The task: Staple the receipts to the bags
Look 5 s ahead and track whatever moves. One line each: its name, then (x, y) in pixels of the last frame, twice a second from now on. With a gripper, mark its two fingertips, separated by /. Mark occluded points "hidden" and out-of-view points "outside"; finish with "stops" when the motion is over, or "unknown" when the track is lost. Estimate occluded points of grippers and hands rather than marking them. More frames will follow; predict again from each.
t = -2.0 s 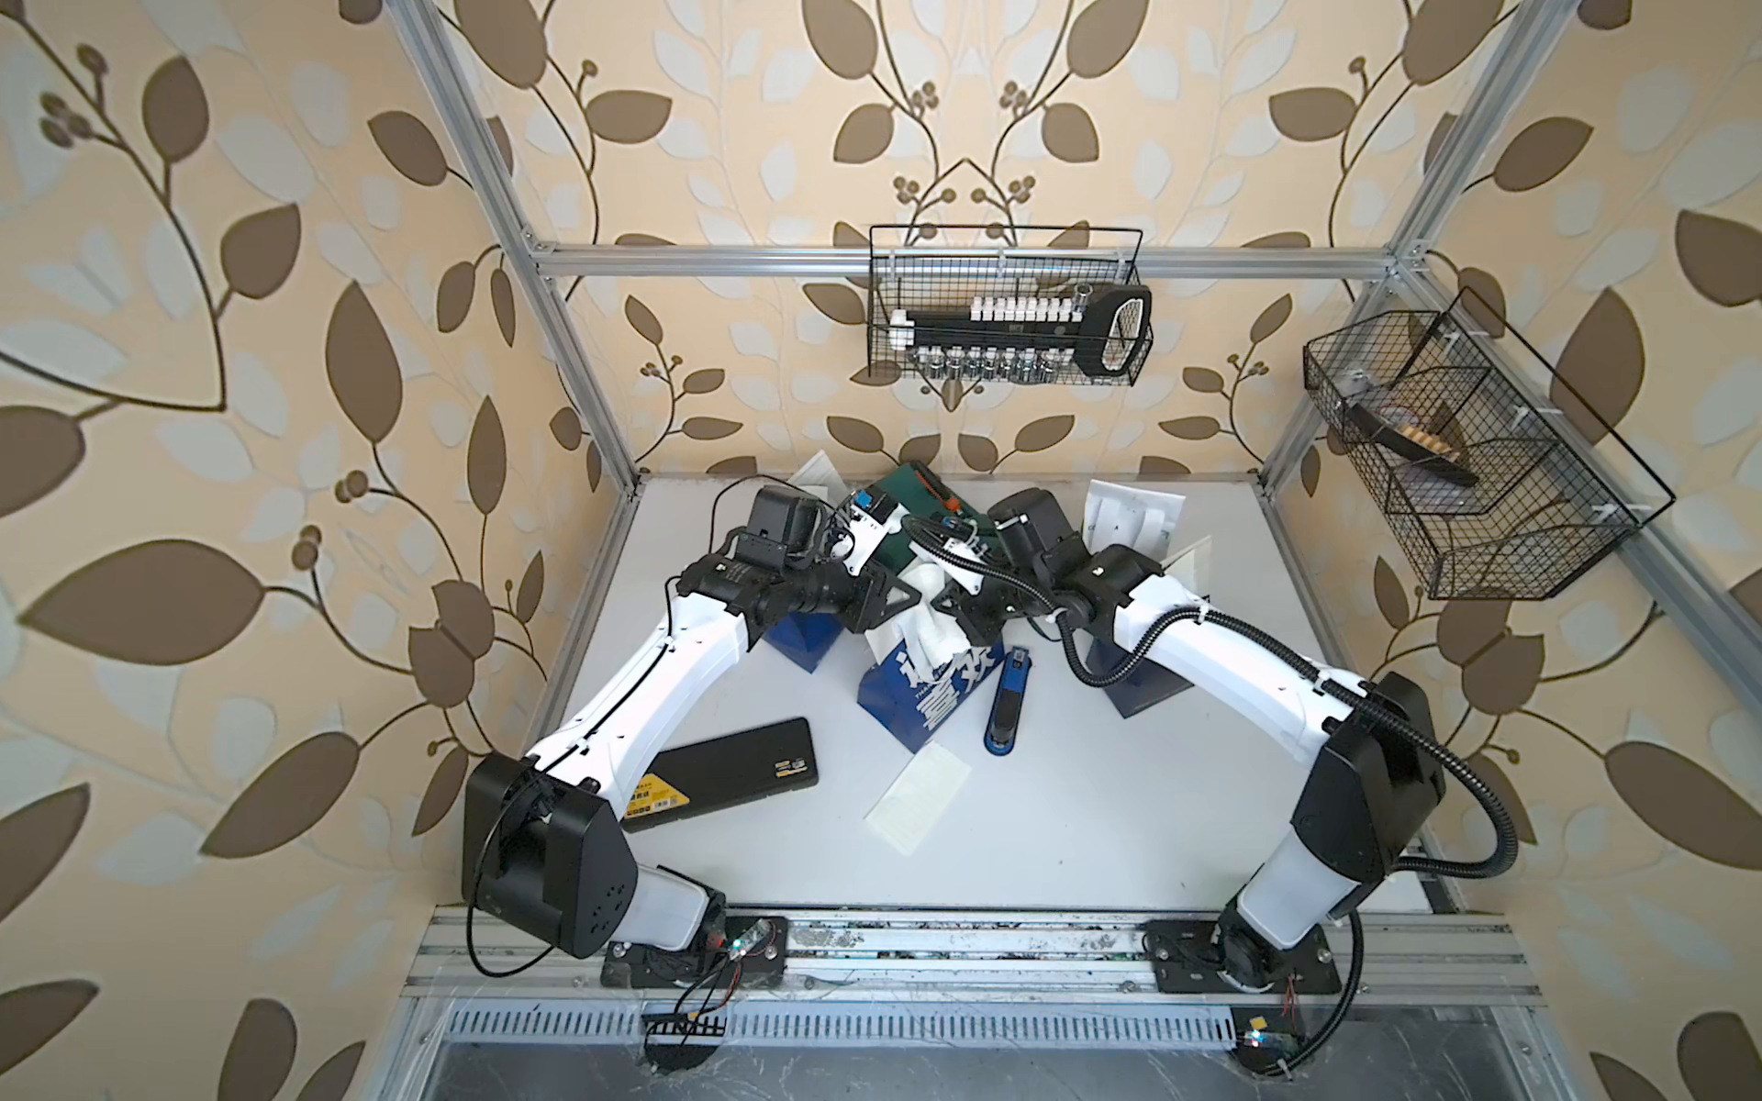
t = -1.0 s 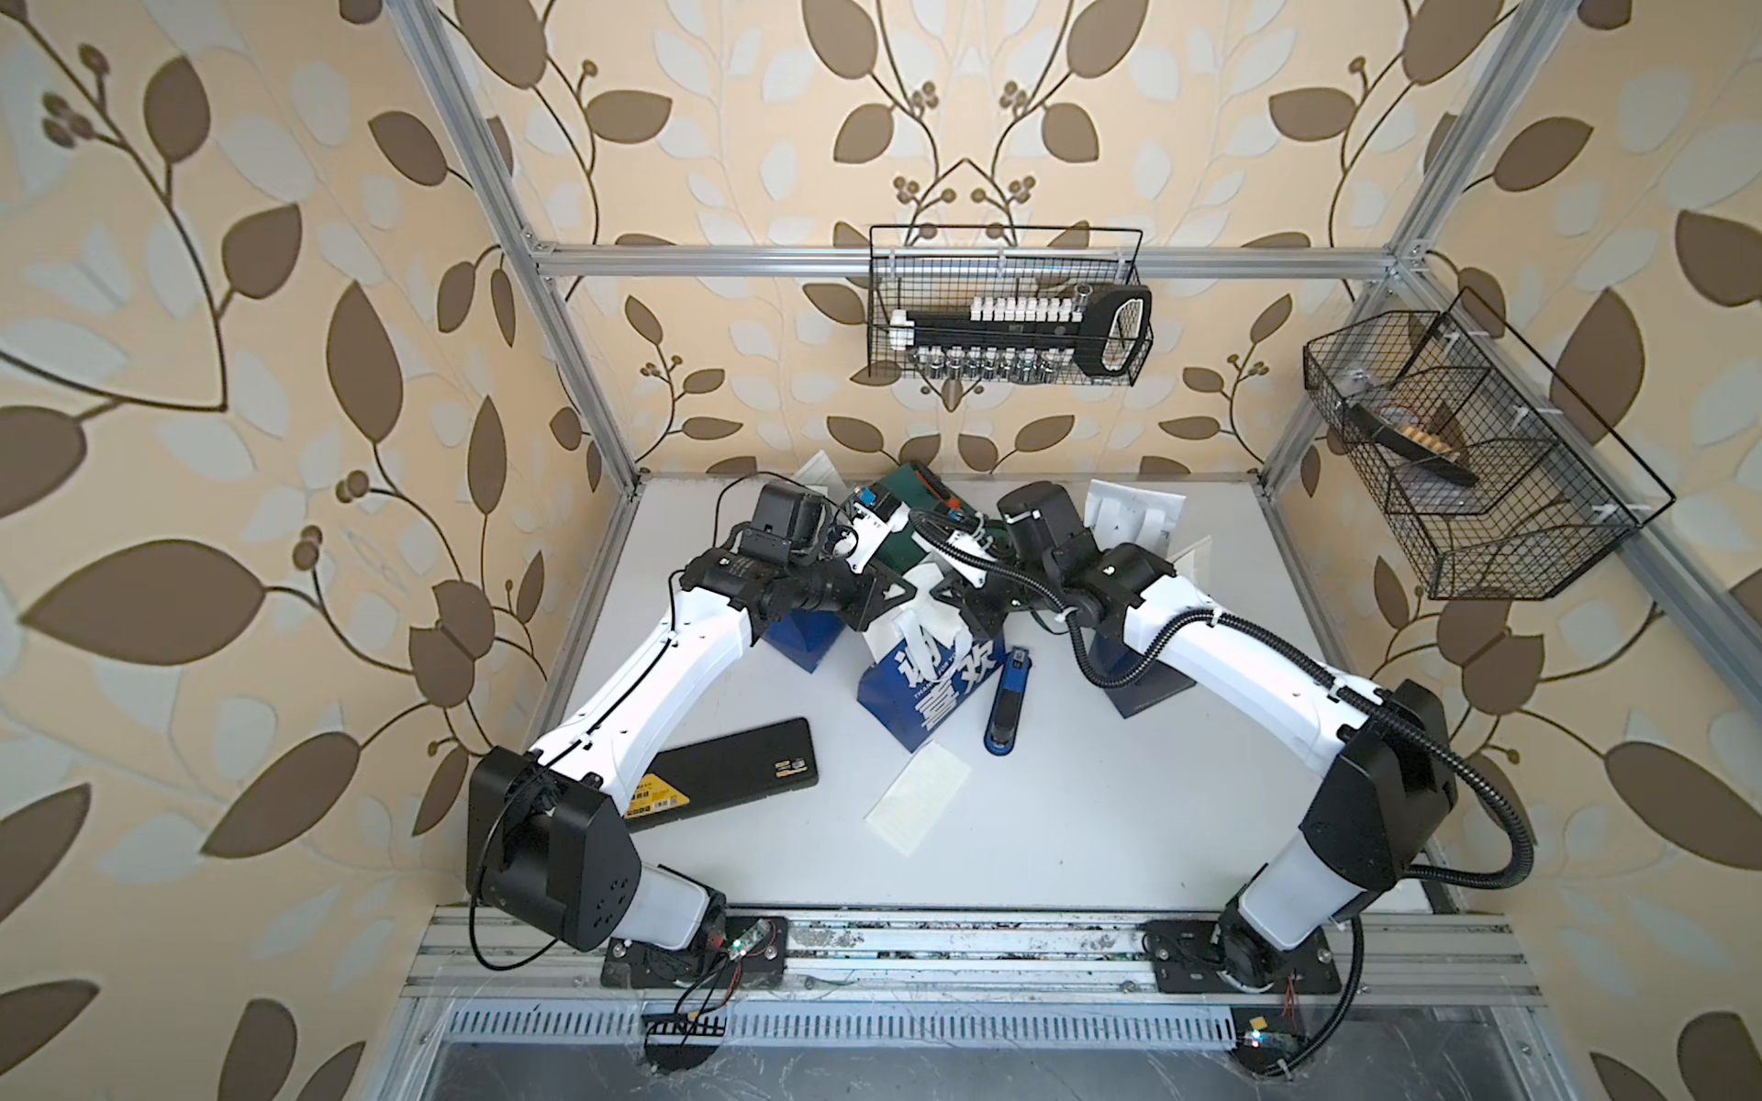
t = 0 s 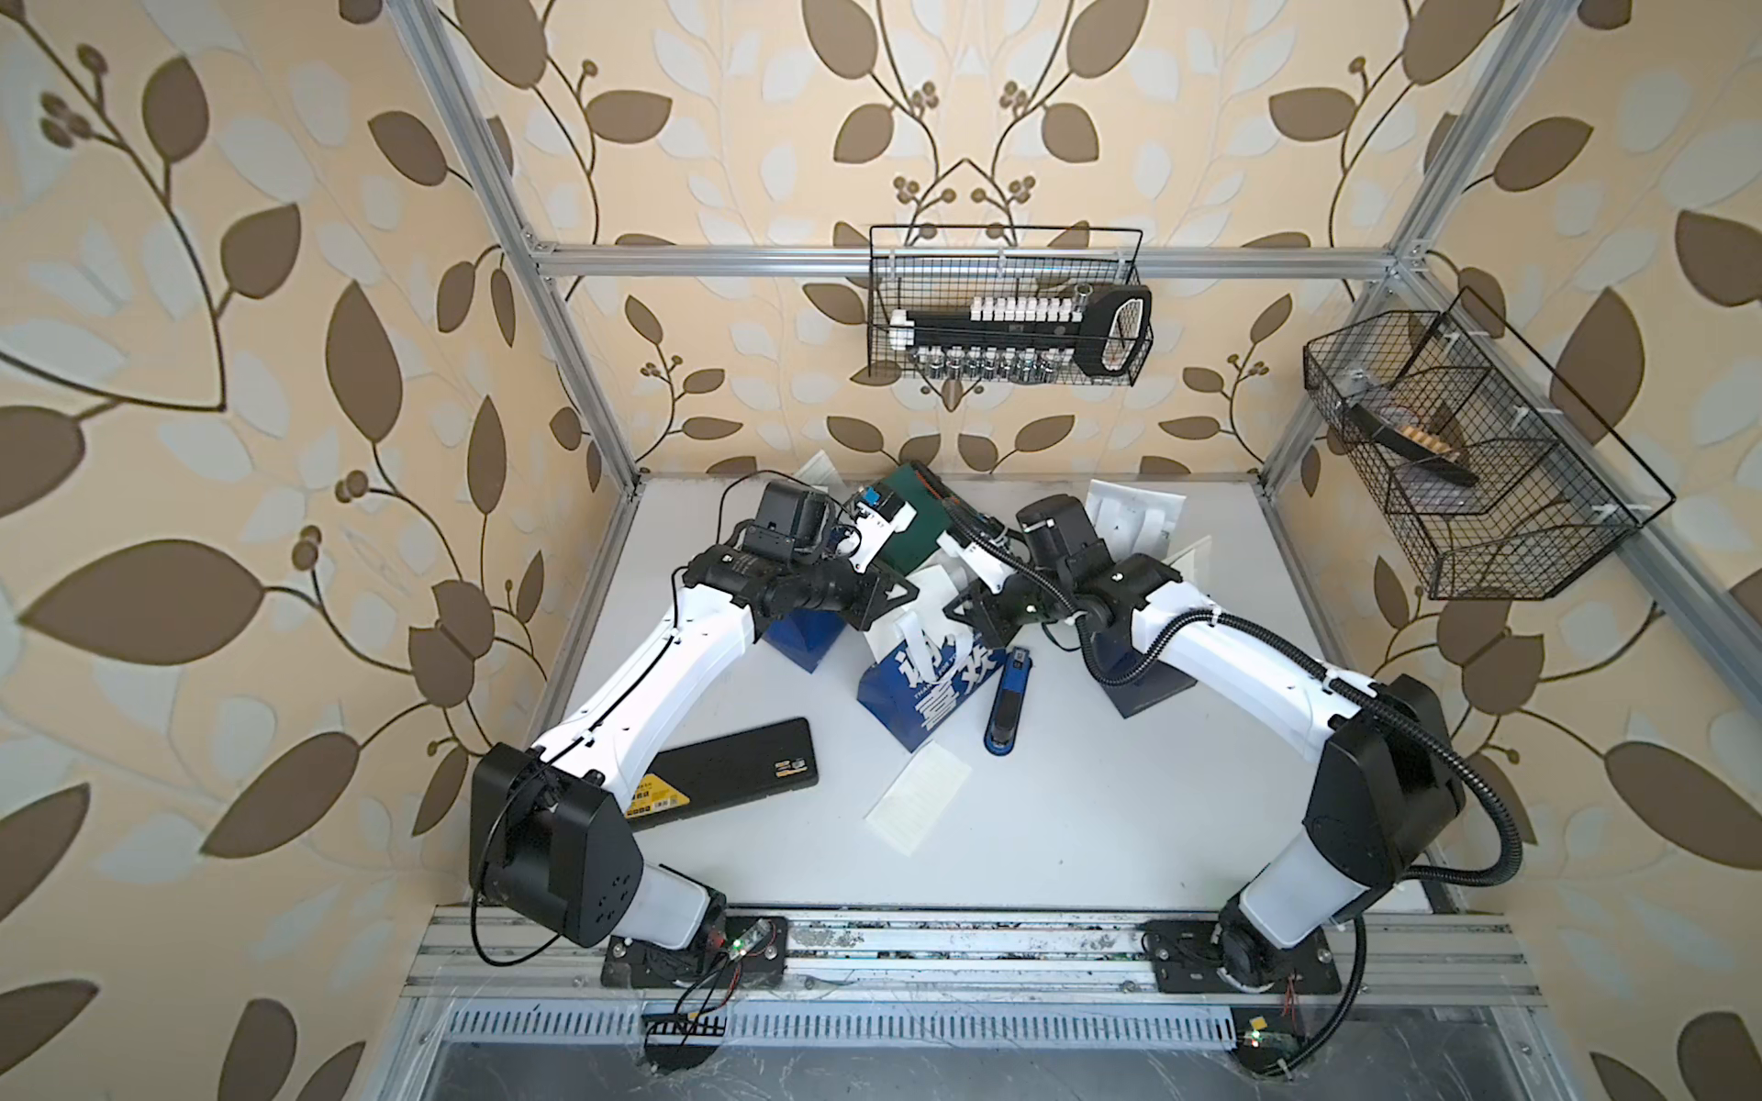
blue stapler: (1008, 699) (1008, 699) (1008, 699) (1008, 699) (1008, 699) (1009, 699) (1016, 701) (1037, 697) (1048, 643) (1018, 495) (985, 492)
robot's right gripper: (947, 611)/(948, 610) (949, 620)/(950, 619) (946, 614)/(947, 613) (947, 619)/(948, 618) (949, 616)/(962, 607) (1000, 664)/(1039, 655) (995, 702)/(1038, 693) (1029, 710)/(1048, 707) (1055, 628)/(1072, 626) (1008, 482)/(1022, 483) (954, 460)/(967, 463)

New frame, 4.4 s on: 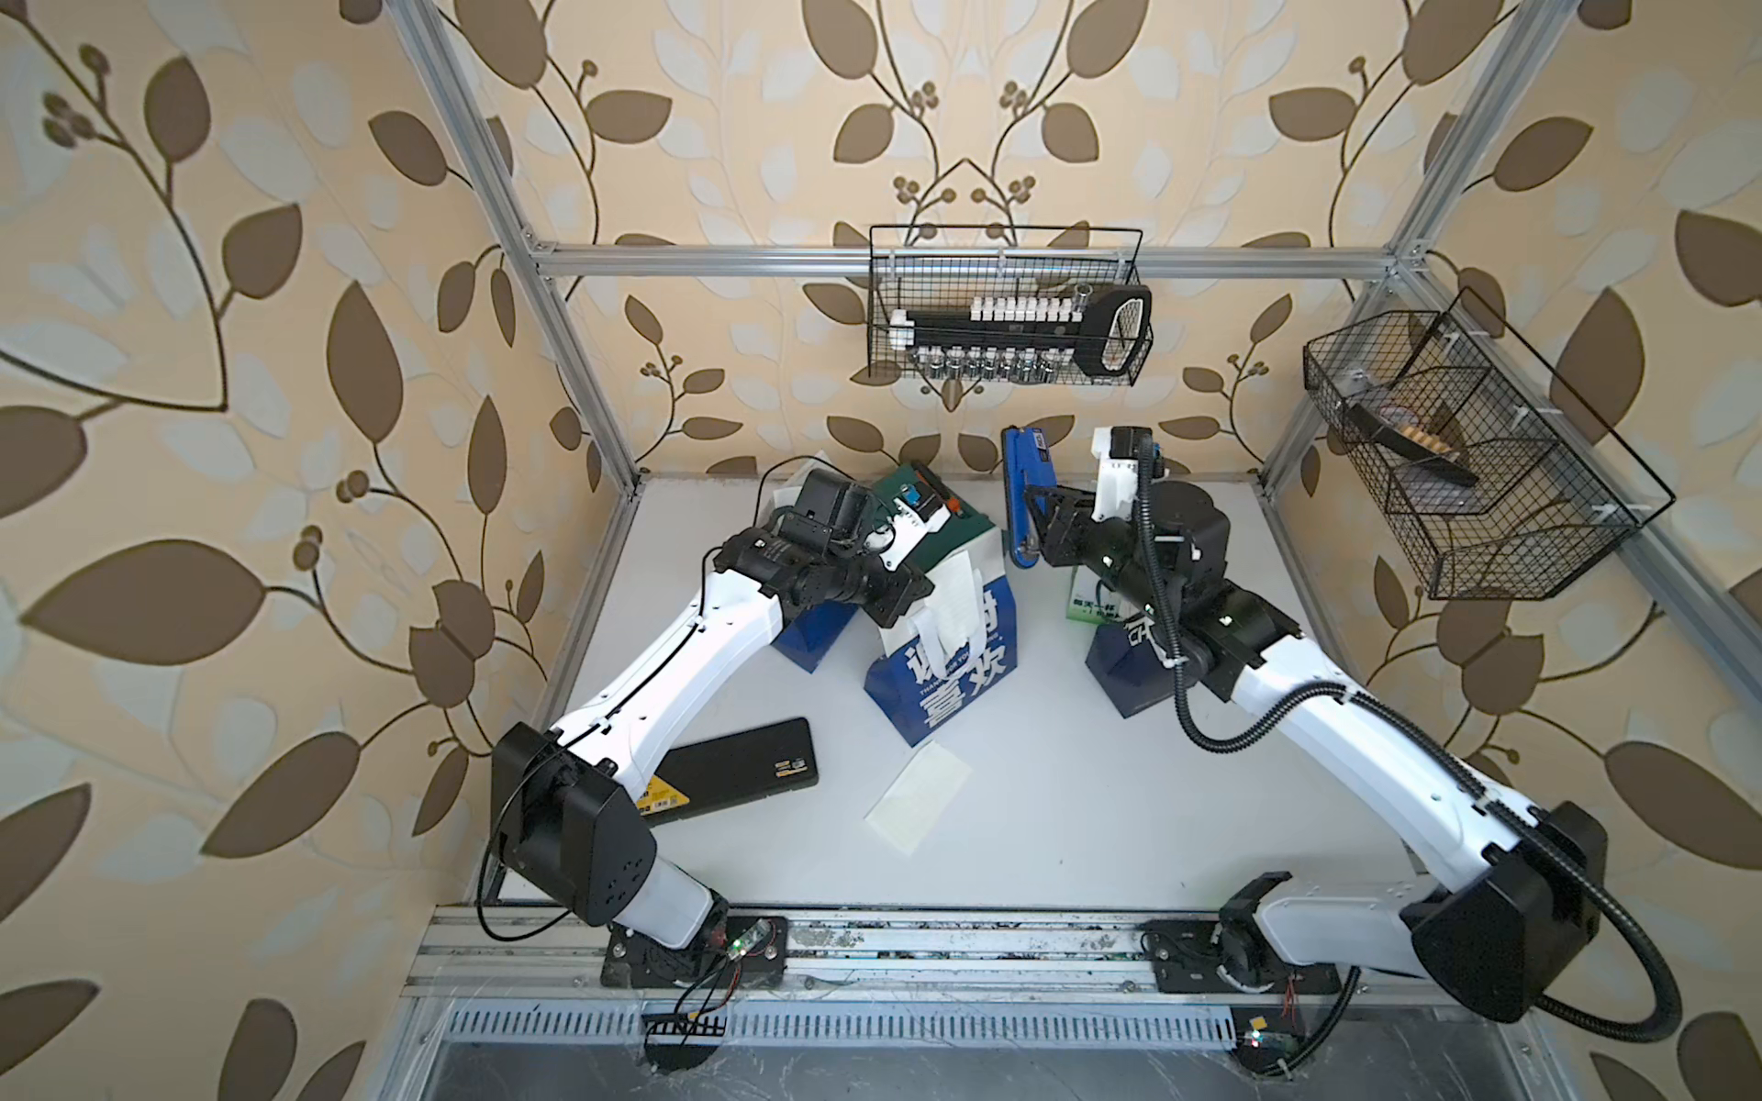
blue and white bag with large Chinese characters: (939, 641) (940, 642) (941, 643) (944, 644) (951, 644) (957, 644) (961, 642) (964, 641) (969, 647) (988, 671) (986, 683)
blue stapler: (1024, 495) (991, 492) (959, 489) (941, 487) (947, 487) (950, 489) (952, 493) (955, 498) (965, 519) (973, 569) (990, 612)
pale paper receipt: (950, 597) (951, 598) (952, 599) (956, 599) (964, 598) (970, 597) (973, 597) (975, 597) (975, 602) (975, 626) (978, 648)
robot's left gripper: (929, 589)/(931, 590) (933, 591)/(935, 592) (933, 591)/(935, 592) (931, 589)/(933, 590) (944, 589)/(946, 590) (948, 583)/(950, 584) (950, 579)/(952, 580) (951, 577)/(953, 577) (956, 576)/(957, 576) (959, 596)/(960, 597) (962, 620)/(963, 623)
robot's right gripper: (1028, 490)/(1045, 491) (962, 461)/(974, 464) (936, 475)/(950, 476) (936, 486)/(953, 486) (948, 477)/(963, 477) (948, 494)/(963, 494) (953, 492)/(968, 491) (949, 499)/(965, 496) (959, 522)/(976, 518) (954, 568)/(984, 554) (1005, 586)/(1045, 542)

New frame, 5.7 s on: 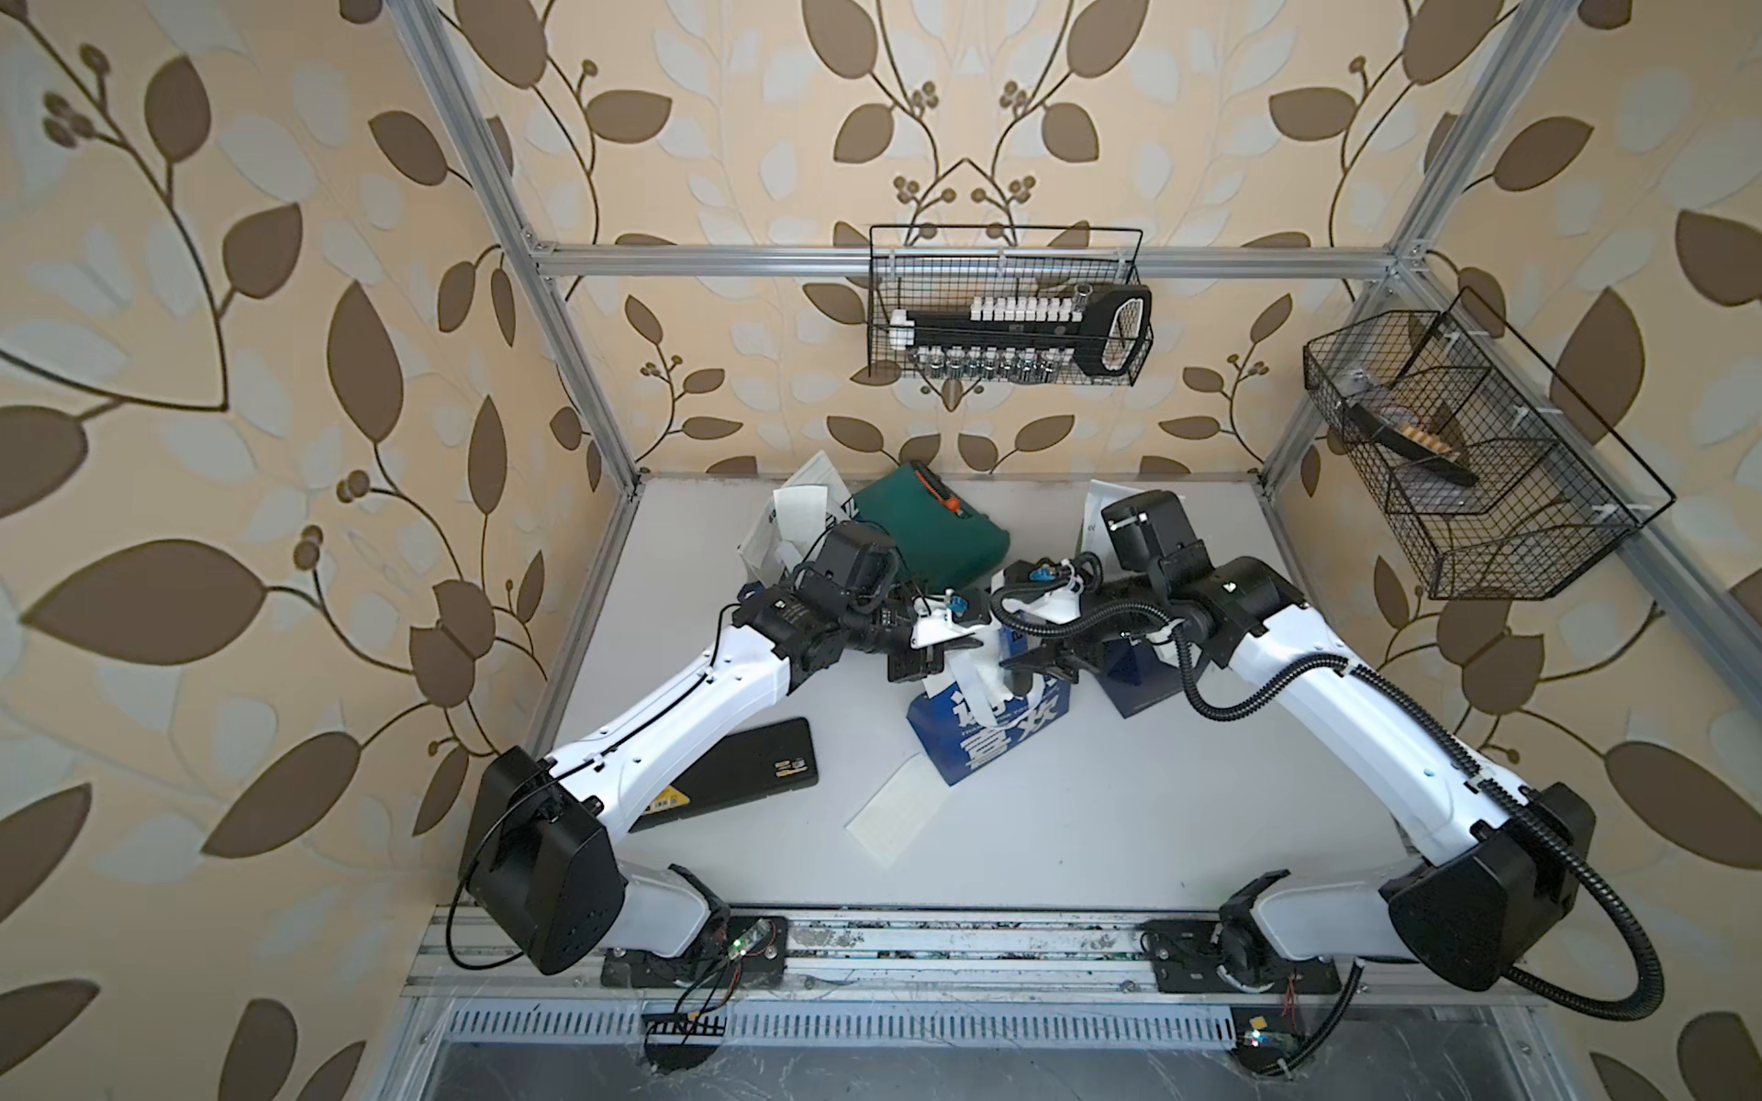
robot's right gripper: (1003, 663)/(1004, 601) (998, 676)/(999, 625) (976, 660)/(974, 605) (975, 668)/(967, 618) (999, 670)/(999, 607) (1031, 644)/(1034, 579) (1008, 658)/(1006, 617) (1010, 654)/(1012, 617) (1028, 655)/(1031, 611) (1023, 663)/(1024, 627) (1018, 689)/(1025, 646)

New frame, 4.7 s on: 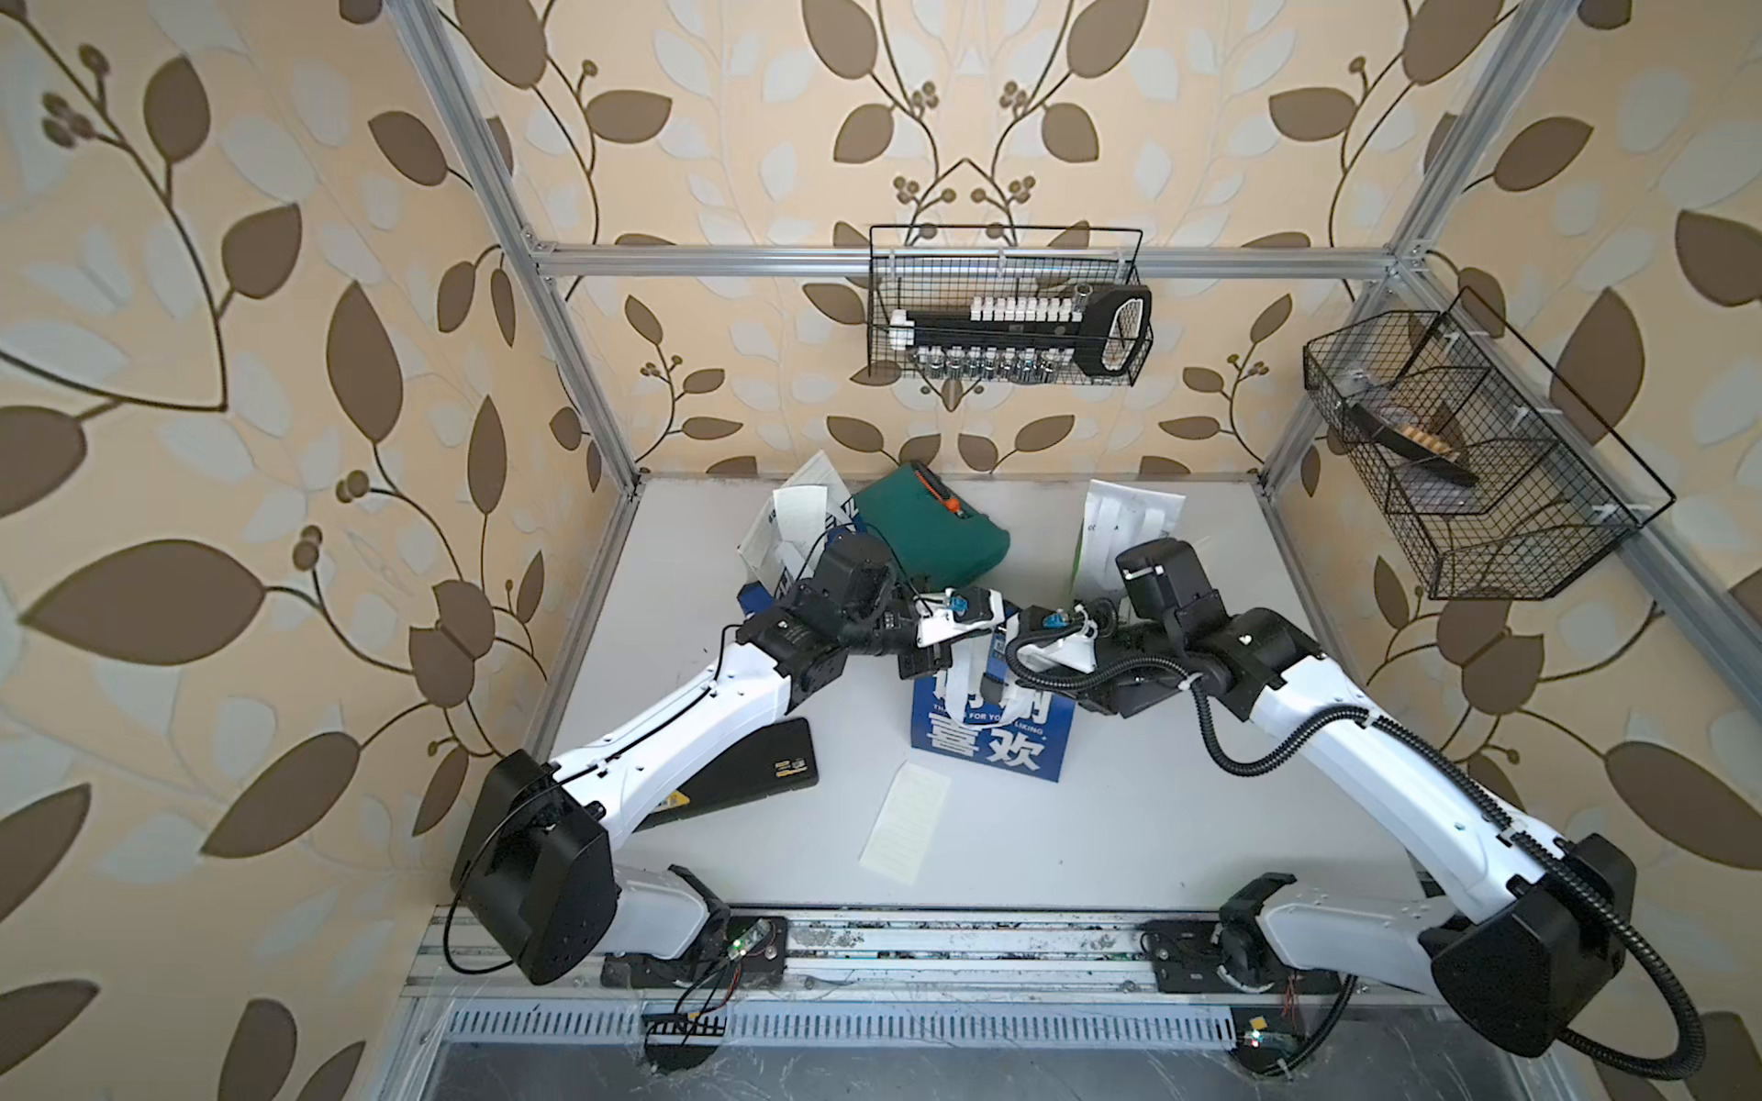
blue and white bag with large Chinese characters: (991, 705) (994, 690) (997, 674) (1001, 679) (1006, 684) (1001, 681) (989, 674) (977, 666) (1005, 675) stops
blue stapler: (1005, 647) (1008, 633) (1010, 619) (1012, 624) (1013, 628) (1009, 625) (1001, 617) (994, 608) (1018, 610) (1035, 615) (1027, 630)
pale paper receipt: (975, 669) (979, 656) (983, 644) (986, 649) (990, 653) (985, 651) (974, 645) (964, 639) (988, 645) stops
robot's right gripper: (1018, 684)/(1019, 659) (1010, 689)/(1021, 638) (1007, 663)/(1021, 615) (1022, 637)/(1035, 585) (1005, 661)/(1006, 611) (997, 669)/(1004, 615) (988, 653)/(991, 615) (976, 637)/(979, 614) (979, 641)/(998, 589) (1058, 606)/(1105, 563) (1039, 634)/(1078, 593)

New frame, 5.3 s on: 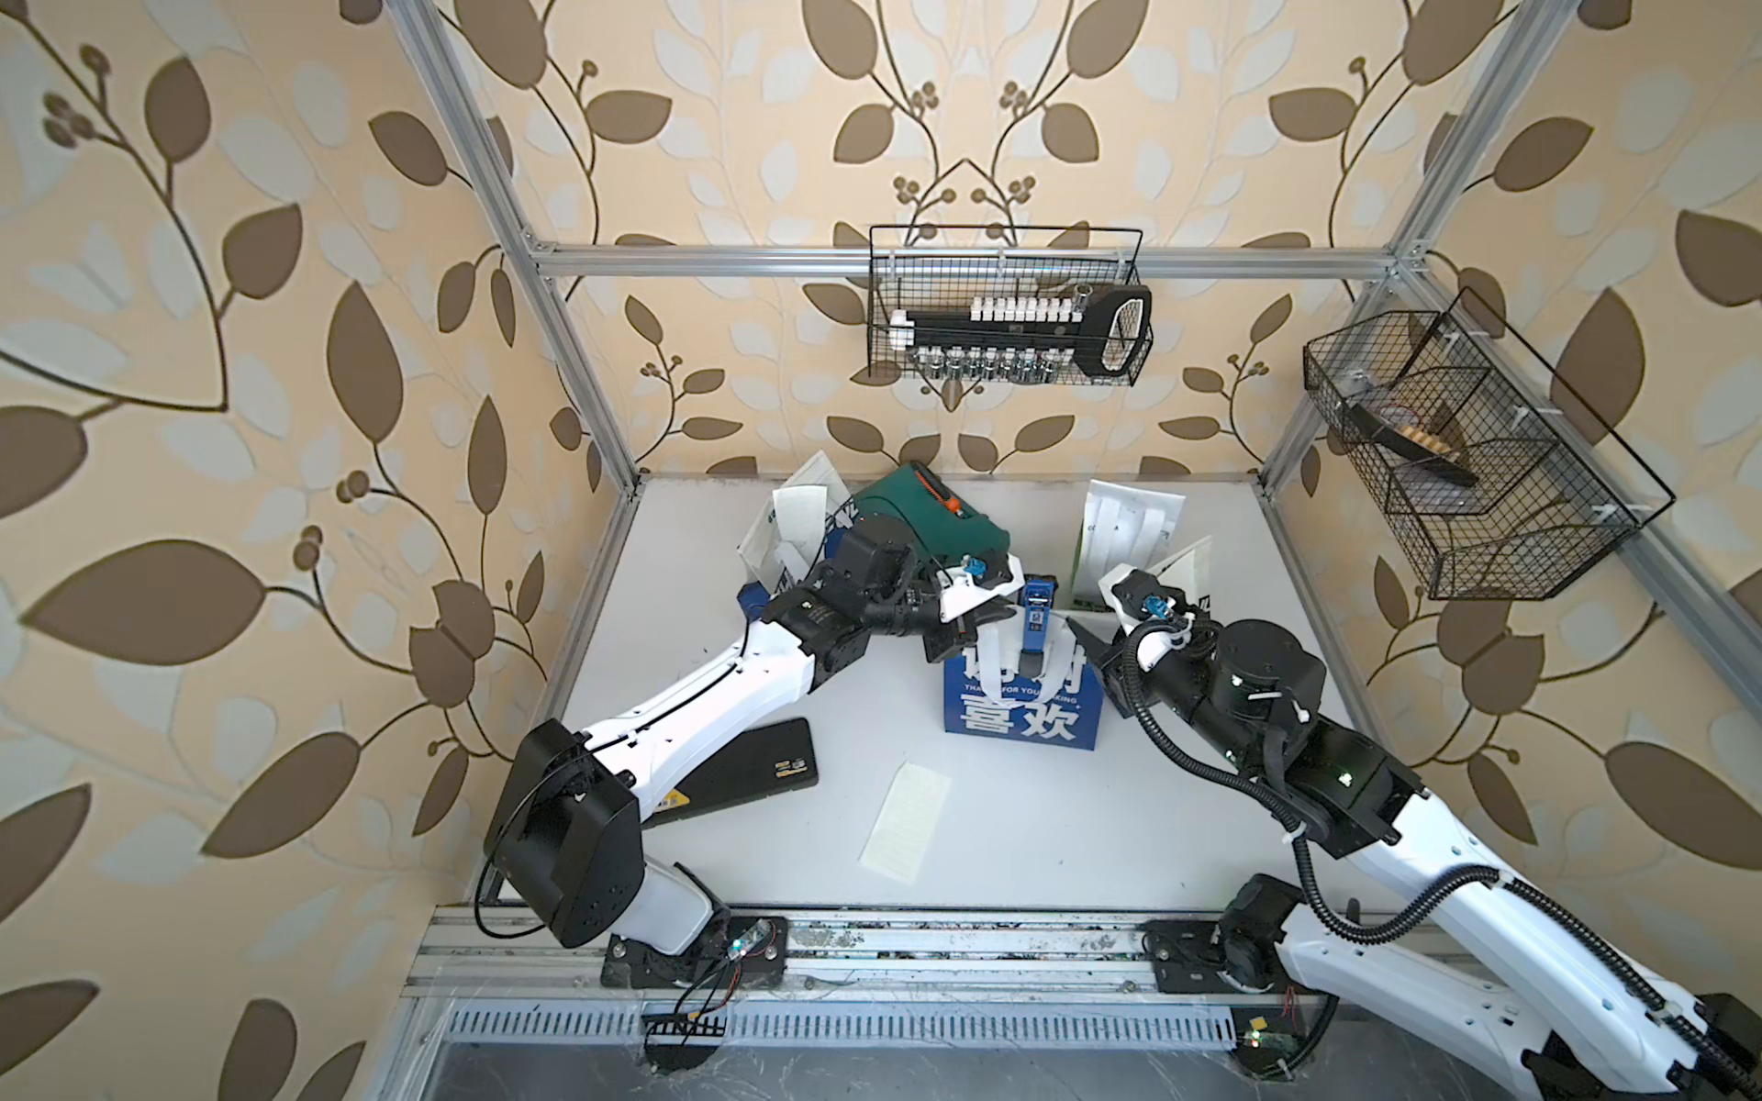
blue and white bag with large Chinese characters: (1021, 674) (1021, 666) (1021, 661) (1021, 656) (1028, 651) (990, 641) (945, 617) (889, 603) (883, 608) stops
blue stapler: (1035, 622) (1038, 617) (1049, 617) (1047, 591) (1123, 551) (1099, 536) (1154, 519) (1154, 545) (1093, 573) (1061, 576) (1070, 676)
pale paper receipt: (1005, 644) (1002, 639) (1005, 636) (1007, 631) (1019, 615) (988, 609) (940, 571) (886, 556) (876, 561) (870, 578) (870, 578)
robot's left gripper: (1012, 608)/(1013, 610) (1015, 605)/(1015, 608) (1014, 604)/(1014, 607) (1014, 604)/(1014, 606) (1002, 596)/(1003, 598) (967, 576)/(968, 578) (927, 556)/(929, 558) (848, 525)/(850, 527) (833, 503)/(848, 512) (864, 444)/(900, 461) (1022, 517)/(1059, 543)
robot's right gripper: (1069, 621)/(1116, 584) (1006, 678)/(1036, 643) (1023, 642)/(1061, 617) (1031, 598)/(1045, 592) (1138, 543)/(1154, 542) (1111, 531)/(1124, 530) (1141, 515)/(1156, 514) (1148, 546)/(1164, 545) (1107, 577)/(1122, 569) (1061, 574)/(1074, 566) (1076, 724)/(1089, 720)

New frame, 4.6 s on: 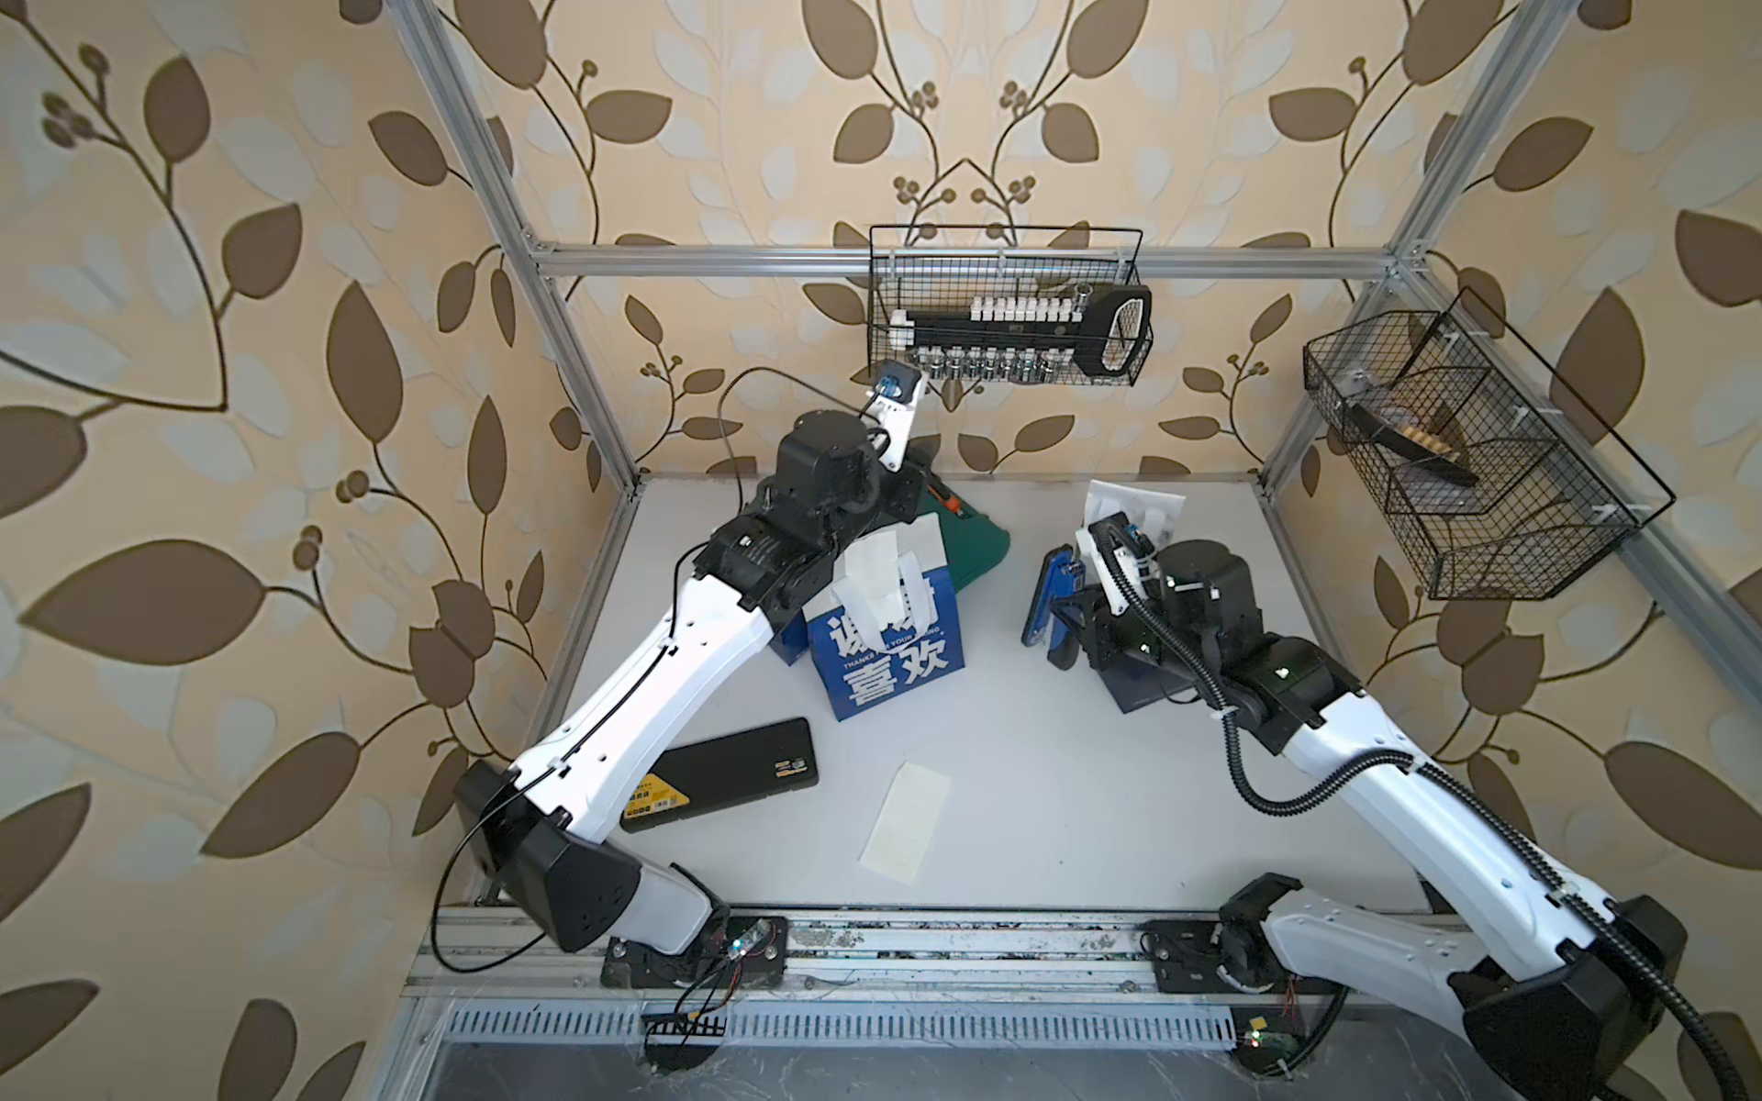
blue stapler: (1054, 603) (1073, 694) (1079, 749) stops
green and white bag: (1123, 553) (1123, 553) (1123, 553) (1123, 553) (1126, 551) (1131, 548) (1112, 544) (1046, 586) (1013, 677) (996, 678) (994, 680)
robot's left gripper: (900, 430)/(936, 446) (1020, 524)/(1060, 549) (979, 539)/(1032, 565) (938, 526)/(1003, 551) (917, 523)/(985, 547) (917, 524)/(984, 549) (905, 522)/(972, 547) (878, 508)/(944, 532) (913, 577)/(959, 624) (889, 612)/(940, 655) (842, 740)/(901, 767)
robot's right gripper: (1055, 602)/(1067, 596) (1077, 721)/(1090, 718) (1058, 726)/(1087, 723) (1062, 503)/(1116, 479) (1092, 497)/(1135, 456) (1124, 482)/(1168, 439) (1129, 505)/(1130, 504) (1037, 526)/(1038, 525) (1021, 635)/(1021, 633) (990, 656)/(1005, 613) (1061, 547)/(1119, 504)

